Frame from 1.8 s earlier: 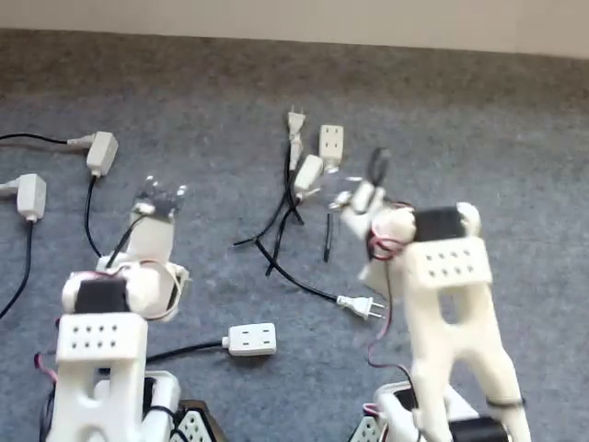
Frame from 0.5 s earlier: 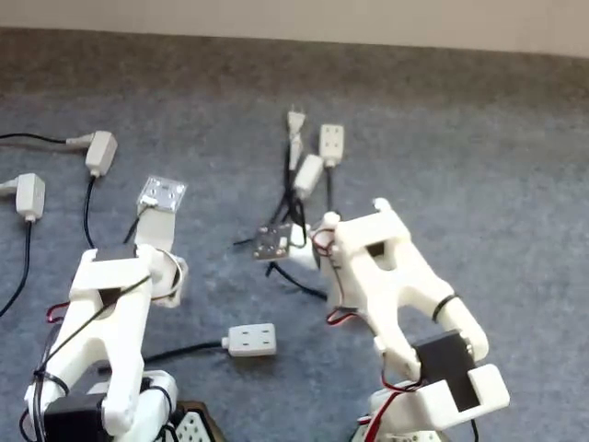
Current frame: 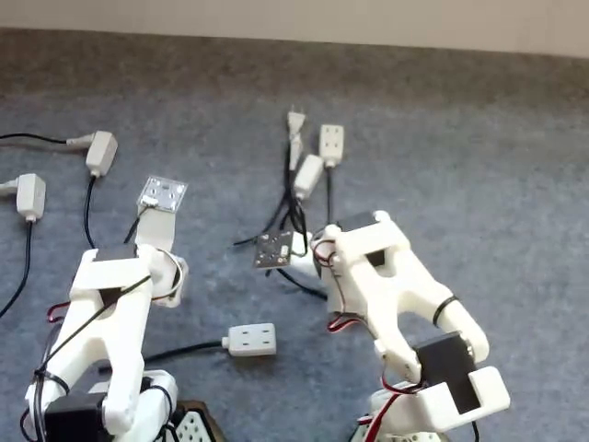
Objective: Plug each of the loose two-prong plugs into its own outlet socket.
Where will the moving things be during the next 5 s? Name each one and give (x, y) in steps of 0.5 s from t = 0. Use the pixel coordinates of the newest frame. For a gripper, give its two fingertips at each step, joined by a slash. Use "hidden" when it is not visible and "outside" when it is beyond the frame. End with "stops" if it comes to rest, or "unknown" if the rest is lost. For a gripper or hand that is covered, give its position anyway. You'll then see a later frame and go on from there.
white two-prong plug with black cord: (326, 291) (326, 294) (328, 296) (336, 270) (358, 232) (352, 225) (307, 211) (262, 197) (256, 200) (276, 214) (284, 225)
left gripper: (147, 274)/(164, 277) (147, 274)/(164, 277) (147, 274)/(164, 277) (148, 273)/(165, 276) (144, 248)/(179, 254) (147, 219)/(203, 232) (170, 227)/(225, 250) (192, 234)/(246, 267) (198, 235)/(252, 267) (191, 231)/(249, 257) (189, 230)/(249, 254)
right gripper: (348, 316)/(353, 286) (348, 316)/(352, 295) (350, 315)/(354, 300) (352, 290)/(360, 278) (358, 250)/(371, 242) (344, 235)/(359, 229) (298, 227)/(314, 221) (252, 219)/(268, 213) (246, 221)/(262, 214) (266, 230)/(281, 221) (273, 237)/(289, 227)

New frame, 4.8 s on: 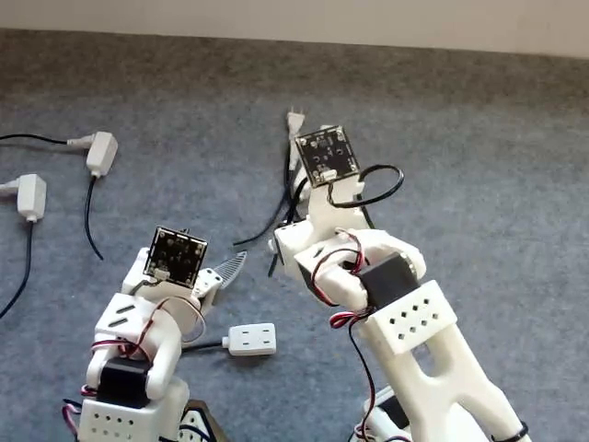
white two-prong plug with black cord: (288, 223) (278, 228) (285, 238) (342, 259) (338, 263) (335, 266) (336, 266) (336, 263) (323, 257) (302, 284) (299, 292)
left gripper: (187, 229)/(247, 251) (193, 231)/(251, 257) (198, 232)/(254, 260) (188, 230)/(246, 252) (168, 231)/(230, 244) (152, 231)/(218, 239) (152, 231)/(218, 239) (152, 231)/(218, 239) (163, 232)/(227, 245) (182, 233)/(242, 262) (187, 232)/(245, 262)
right gripper: (278, 235)/(293, 226) (266, 241)/(282, 228) (262, 249)/(283, 230) (287, 265)/(317, 232) (295, 276)/(316, 242) (302, 284)/(314, 252) (302, 281)/(309, 258) (301, 274)/(306, 258) (284, 263)/(293, 249) (260, 293)/(271, 278) (258, 302)/(269, 285)

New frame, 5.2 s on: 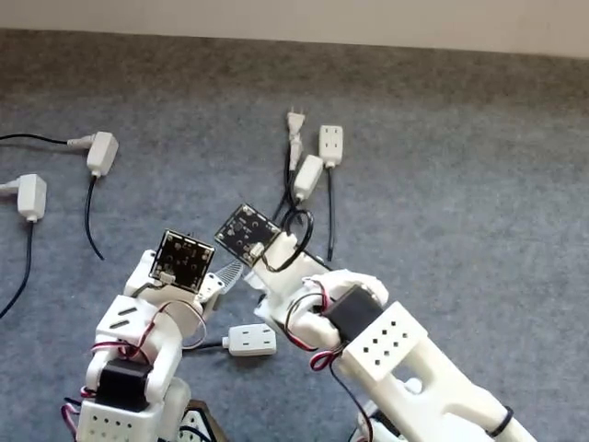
white two-prong plug with black cord: (299, 290) (308, 269) hidden hidden hidden (274, 331) (274, 332) (272, 329) stops
left gripper: (190, 233)/(248, 261) (198, 234)/(254, 262) (128, 228)/(197, 227) (127, 233)/(194, 230) (110, 234)/(175, 226) (82, 233)/(145, 216) (81, 233)/(144, 215) (65, 232)/(126, 211) (34, 230)/(90, 204) (13, 230)/(60, 207) (2, 238)/(41, 217)
right gripper: (259, 300)/(270, 284) (262, 271)/(273, 256) (279, 301)/(287, 286) (266, 321)/(270, 306) (262, 332)/(263, 316) (262, 335)/(262, 320) (263, 336)/(263, 320) (260, 333)/(260, 317) stops

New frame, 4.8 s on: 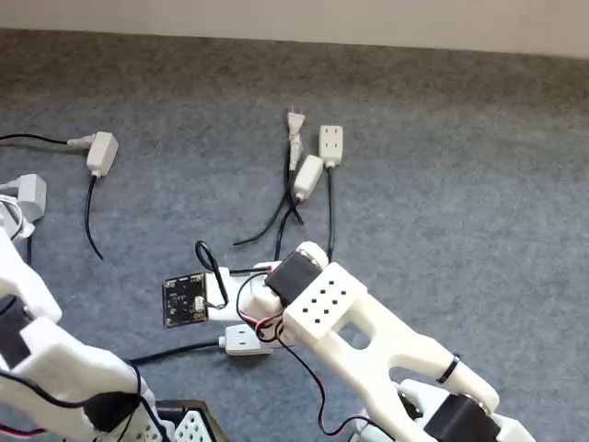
white two-prong plug with black cord: (271, 329) (265, 325) (261, 320) (265, 302) (278, 282) (289, 288) (295, 288) (300, 299) hidden hidden hidden
left gripper: (2, 238)/(41, 217) (2, 238)/(42, 217) (2, 238)/(42, 217) (31, 216)/(79, 204) (98, 194)/(158, 200) (153, 220)/(216, 238) (182, 233)/(245, 257) (153, 235)/(219, 249) (99, 228)/(164, 221) outside outside
right gripper: (259, 331)/(259, 316) (254, 325)/(255, 310) (250, 318)/(251, 302) (247, 300)/(251, 285) (248, 286)/(256, 271) (253, 295)/(263, 279) (252, 291)/(263, 275) (256, 301)/(267, 286) (262, 310)/(269, 294) (258, 316)/(261, 301) (250, 329)/(251, 313)

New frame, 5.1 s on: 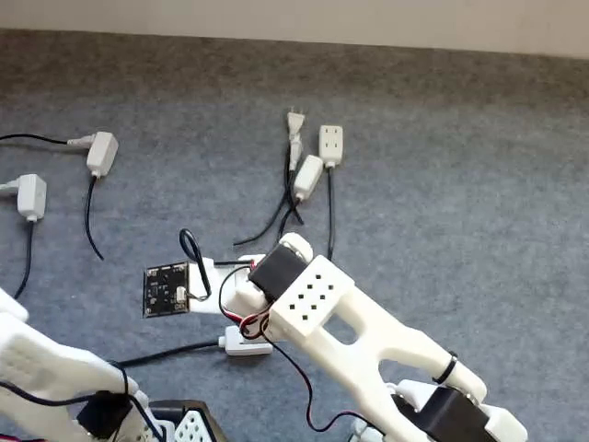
white two-prong plug with black cord: hidden hidden hidden (254, 333) (252, 333) (250, 333) (250, 331) hidden (254, 324) stops
left gripper: outside outside outside outside outside outside outside outside outside (64, 157)/(150, 168) (139, 225)/(183, 265)
right gripper: (248, 331)/(248, 316) (248, 333)/(246, 317) (247, 334)/(244, 319) (250, 341)/(245, 325) (249, 343)/(241, 328) (248, 344)/(239, 330) (248, 344)/(239, 330) (248, 351)/(243, 334) (235, 330)/(230, 299) (336, 217)/(365, 192) (386, 242)/(412, 230)

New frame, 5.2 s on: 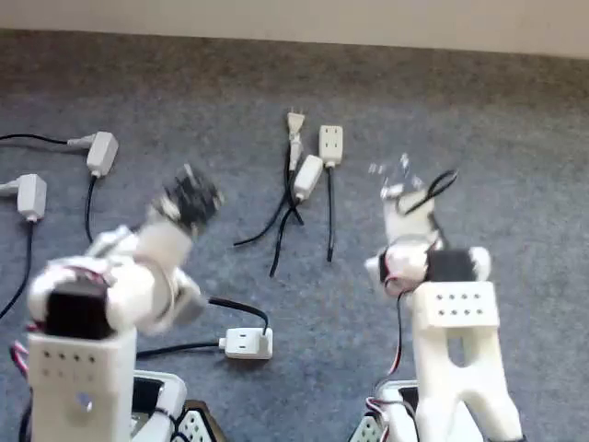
white two-prong plug with black cord: (252, 320) (249, 320) (247, 319) (242, 320) (239, 326) (176, 296) (124, 262) hidden (90, 126) (109, 118) hidden
white outlet socket with black cord: (208, 346) (208, 347) (207, 347) (205, 346) (198, 340) (152, 302) (106, 274) hidden (96, 180) (104, 169) (103, 172)
left gripper: (179, 262)/(201, 318) (205, 293)/(214, 342) (230, 324)/(226, 367) (230, 327)/(228, 359) (225, 320)/(223, 350) (181, 272)/(191, 297) (99, 223)/(122, 235) (67, 190)/(90, 195) (93, 162)/(115, 172) (103, 151)/(129, 169) (100, 150)/(133, 176)
right gripper: (398, 272)/(419, 267) (395, 292)/(413, 289) (393, 313)/(408, 310) stops

